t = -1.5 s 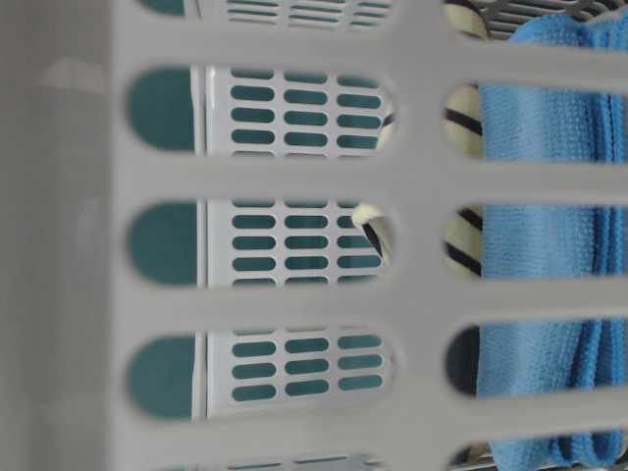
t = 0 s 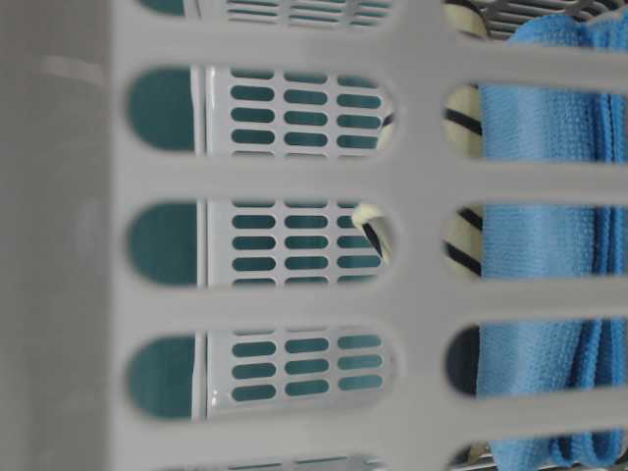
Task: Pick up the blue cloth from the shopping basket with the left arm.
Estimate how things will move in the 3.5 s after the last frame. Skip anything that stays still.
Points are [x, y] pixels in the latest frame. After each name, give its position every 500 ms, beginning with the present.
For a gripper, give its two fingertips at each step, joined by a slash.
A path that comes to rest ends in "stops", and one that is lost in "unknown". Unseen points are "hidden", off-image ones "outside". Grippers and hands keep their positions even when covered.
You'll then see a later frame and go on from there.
blue cloth: [555, 243] [562, 244] [563, 244] [540, 236] [273, 202] [66, 215] [54, 221] hidden
robot gripper: outside outside [598, 270]/[602, 309] [567, 264]/[561, 295] [434, 234]/[424, 241] outside outside outside

